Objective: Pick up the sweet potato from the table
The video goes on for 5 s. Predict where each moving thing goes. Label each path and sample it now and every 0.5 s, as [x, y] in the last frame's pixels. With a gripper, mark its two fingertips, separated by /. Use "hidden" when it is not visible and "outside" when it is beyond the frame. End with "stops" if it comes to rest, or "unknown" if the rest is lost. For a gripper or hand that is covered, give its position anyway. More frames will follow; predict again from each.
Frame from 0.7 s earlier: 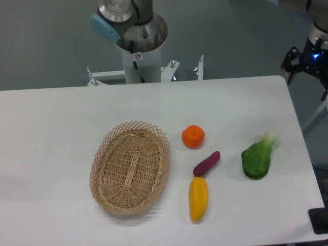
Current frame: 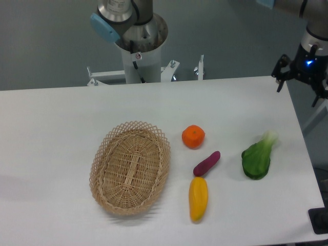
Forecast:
purple sweet potato: [207, 163] [207, 163] [207, 163] [207, 163] [207, 163] [207, 163] [206, 164] [204, 165] [210, 166] [229, 162] [249, 153]
gripper: [314, 103]/[281, 90] [287, 130]/[254, 121] [245, 163]/[217, 153] [218, 167]/[194, 155] [215, 170]/[192, 156] [215, 170]/[192, 156] [214, 172]/[192, 159] [209, 168]/[201, 164] [212, 170]/[205, 165] [234, 166]/[227, 161] [252, 158]/[243, 154]

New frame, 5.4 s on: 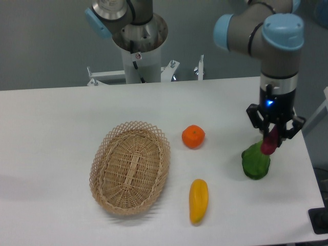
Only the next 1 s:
purple sweet potato: [272, 140] [293, 119] [301, 106]
gripper: [279, 144]/[269, 140] [299, 125]/[289, 121] [309, 108]/[299, 104]

